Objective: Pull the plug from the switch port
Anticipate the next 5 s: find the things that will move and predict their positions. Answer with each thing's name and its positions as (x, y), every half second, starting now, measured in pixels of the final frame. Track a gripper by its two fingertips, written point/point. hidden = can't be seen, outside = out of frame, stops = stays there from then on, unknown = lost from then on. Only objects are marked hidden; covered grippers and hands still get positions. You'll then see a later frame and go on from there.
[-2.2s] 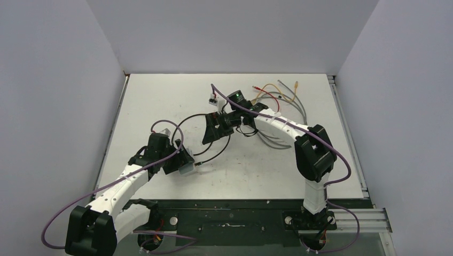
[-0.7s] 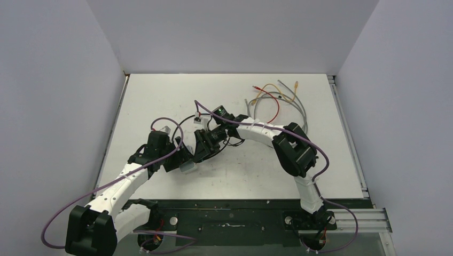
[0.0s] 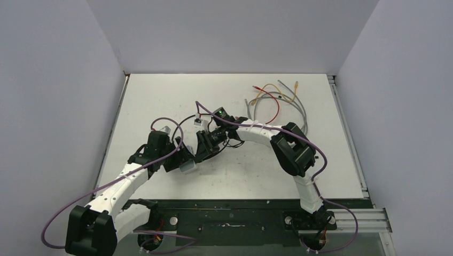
small grey network switch: (185, 162) (185, 162) (185, 162) (185, 162) (184, 162) (185, 161) (185, 160) (187, 158) (179, 161) (175, 161) (175, 161)
black network cable: (202, 137) (202, 137) (202, 137) (202, 137) (202, 136) (202, 136) (202, 135) (202, 134) (213, 131) (220, 128) (219, 122)
robot's left gripper: (182, 164)/(194, 158) (181, 165)/(193, 158) (181, 165)/(193, 158) (181, 165)/(193, 158) (180, 166)/(192, 159) (179, 165)/(192, 158) (181, 163)/(193, 156) (181, 161)/(193, 154) (169, 167)/(183, 160) stops
robot's right gripper: (195, 162)/(198, 162) (195, 163)/(197, 162) (196, 162)/(198, 161) (197, 163)/(199, 161) (196, 163)/(198, 162) (197, 161)/(199, 160) (199, 159)/(200, 158) (200, 157)/(202, 156) (218, 152)/(221, 151) (216, 148)/(218, 148) (213, 120)/(214, 120)

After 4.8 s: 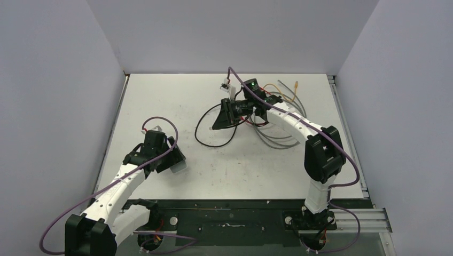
small grey network switch: (175, 161) (175, 161) (176, 161) (177, 160) (180, 159) (185, 158) (190, 157) stops
black network cable: (218, 125) (221, 117) (228, 103) (239, 96) (245, 97) (247, 99) stops
robot's left gripper: (170, 165)/(184, 158) (171, 165)/(184, 158) (171, 165)/(184, 158) (172, 164)/(185, 157) (176, 166)/(188, 159) (181, 166)/(193, 159) (184, 162)/(199, 155) (178, 148)/(196, 139) (165, 133)/(181, 123) (143, 140)/(162, 131) (144, 147)/(165, 144)
robot's right gripper: (213, 128)/(215, 128) (213, 109)/(215, 109) (213, 77)/(215, 76) (233, 78)/(235, 78) (236, 107)/(239, 107) (238, 118)/(242, 118) (237, 113)/(250, 112) (246, 114)/(261, 112) (275, 113)/(295, 116) (300, 128)/(320, 136) (305, 139)/(325, 147)

